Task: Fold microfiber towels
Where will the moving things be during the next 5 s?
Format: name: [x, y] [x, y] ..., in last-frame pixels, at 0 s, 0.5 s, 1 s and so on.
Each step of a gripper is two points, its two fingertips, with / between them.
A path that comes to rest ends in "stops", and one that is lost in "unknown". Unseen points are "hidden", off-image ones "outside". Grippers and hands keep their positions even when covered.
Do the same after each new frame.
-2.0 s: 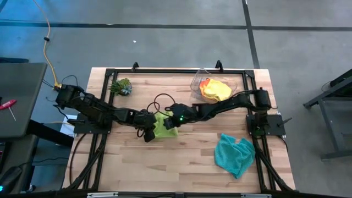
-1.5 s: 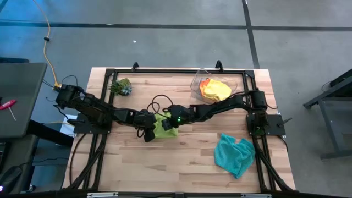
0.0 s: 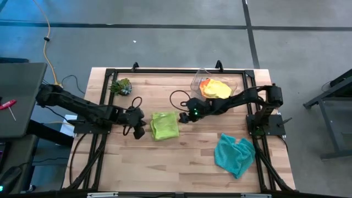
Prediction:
lime green towel: [165, 125] [165, 125] [165, 125] [169, 122] [179, 113] [189, 104] [204, 92] [209, 79] [212, 86] [215, 88] [215, 88]
robot's left gripper: [145, 124]/[145, 124] [147, 126]/[147, 126] [153, 128]/[153, 128] [154, 128]/[154, 128] [154, 124]/[154, 124] [150, 110]/[150, 110] [151, 111]/[151, 111] [156, 110]/[156, 110] stops
robot's right gripper: [179, 122]/[185, 121] [174, 125]/[180, 124] [172, 126]/[178, 126] [171, 125]/[176, 126] [176, 125]/[176, 125] [185, 109]/[185, 109] [210, 86]/[210, 86] [214, 71]/[214, 71] [214, 87]/[214, 87] [224, 90]/[224, 90] [223, 91]/[224, 91]

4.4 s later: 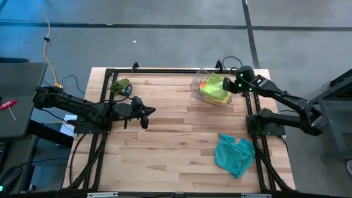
robot's left gripper: [156, 109]/[156, 109] [156, 109]/[156, 109] [156, 109]/[156, 109] [160, 114]/[160, 114] [161, 104]/[161, 104] [160, 104]/[160, 104] [160, 114]/[160, 114] [158, 121]/[158, 121] [155, 125]/[155, 125] [157, 120]/[157, 120] [157, 118]/[157, 118]
robot's right gripper: [223, 88]/[223, 88] [223, 91]/[223, 91] [224, 86]/[230, 89] [221, 88]/[227, 87] [218, 115]/[221, 112] [217, 124]/[220, 119] [213, 132]/[217, 127] [209, 147]/[215, 141] [218, 168]/[227, 164] [217, 168]/[226, 164] [227, 159]/[229, 157]

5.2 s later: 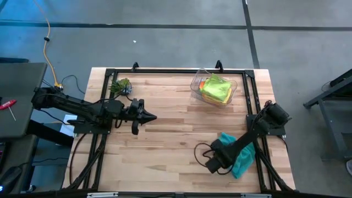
teal towel: [235, 154] [216, 148] [198, 142] [186, 138] stops
robot's left gripper: [157, 118]/[157, 118] [157, 120]/[157, 120] [159, 118]/[159, 126] [166, 117]/[167, 127] [164, 108]/[167, 117] [160, 117]/[161, 126] [162, 113]/[166, 121] [161, 108]/[166, 117] [158, 118]/[160, 127] [165, 120]/[166, 129] [164, 113]/[166, 122]
robot's right gripper: [225, 156]/[225, 155] [183, 136]/[183, 136] [173, 132]/[173, 132] [169, 131]/[169, 131] stops

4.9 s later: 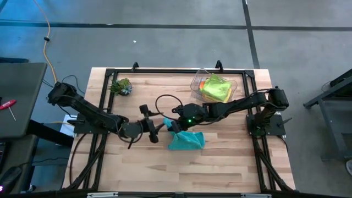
robot's left gripper: [164, 113]/[166, 122] [164, 120]/[165, 126] [165, 123]/[166, 127] [164, 117]/[166, 125] [165, 116]/[167, 123] [165, 118]/[166, 122] [165, 121]/[165, 124] stops

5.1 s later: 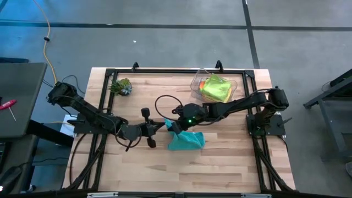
teal towel: [185, 137] [186, 134] [186, 131] stops
robot's left gripper: [165, 123]/[165, 123] [164, 125]/[164, 125] [165, 123]/[165, 123] [165, 123]/[165, 123] [165, 123]/[165, 123] [166, 120]/[166, 123] [168, 113]/[169, 121] [169, 116]/[171, 125] [169, 126]/[170, 135] stops
robot's right gripper: [168, 130]/[168, 130] [182, 121]/[182, 121] [186, 124]/[188, 121] [184, 124]/[188, 119] [183, 124]/[187, 119] [184, 123]/[187, 120] [184, 122]/[185, 121] [194, 131]/[194, 131] [203, 138]/[203, 138] [201, 132]/[205, 129] [198, 133]/[201, 131]

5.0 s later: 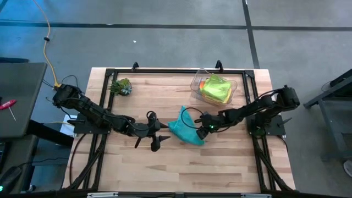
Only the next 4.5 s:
teal towel: [186, 129] [186, 129] [186, 129] [186, 129] [186, 129] [186, 129] [186, 129] [186, 129] [185, 129] [193, 123]
robot's left gripper: [169, 128]/[170, 137] [169, 128]/[170, 137] [168, 128]/[170, 137] [168, 128]/[170, 137] [168, 127]/[170, 136] [168, 127]/[170, 136] [168, 127]/[170, 136] [168, 126]/[170, 135] [168, 124]/[170, 133] [174, 111]/[176, 121]
robot's right gripper: [198, 133]/[201, 131] [200, 131]/[200, 131] [200, 126]/[200, 126] [197, 132]/[201, 130] [200, 128]/[203, 126] [198, 130]/[201, 128] [199, 132]/[202, 130] [198, 134]/[199, 134] [199, 134]/[199, 134] [203, 122]/[203, 122]

